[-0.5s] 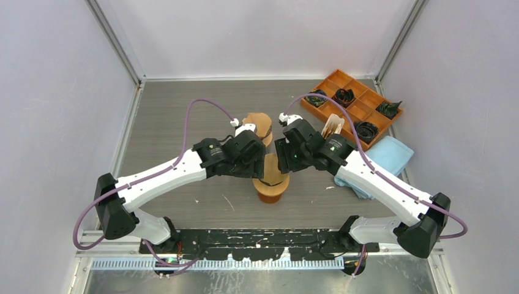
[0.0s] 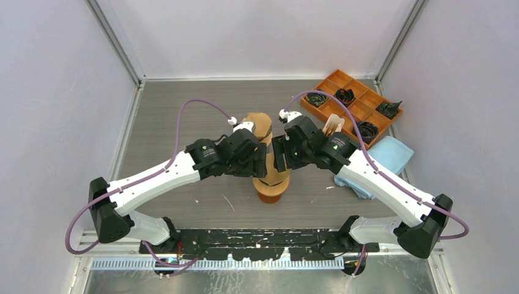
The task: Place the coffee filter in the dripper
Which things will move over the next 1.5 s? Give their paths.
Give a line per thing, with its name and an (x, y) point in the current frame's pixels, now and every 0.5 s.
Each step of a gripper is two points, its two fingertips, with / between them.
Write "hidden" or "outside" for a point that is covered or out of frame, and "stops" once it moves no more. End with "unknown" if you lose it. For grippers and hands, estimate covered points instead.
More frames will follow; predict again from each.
robot's left gripper: (243, 170)/(265, 171) (223, 148)/(247, 145) (176, 148)/(201, 142) (149, 157)/(175, 149)
robot's right gripper: (276, 165)/(292, 160) (285, 142)/(310, 138) (327, 129)/(357, 131) (351, 133)/(381, 139)

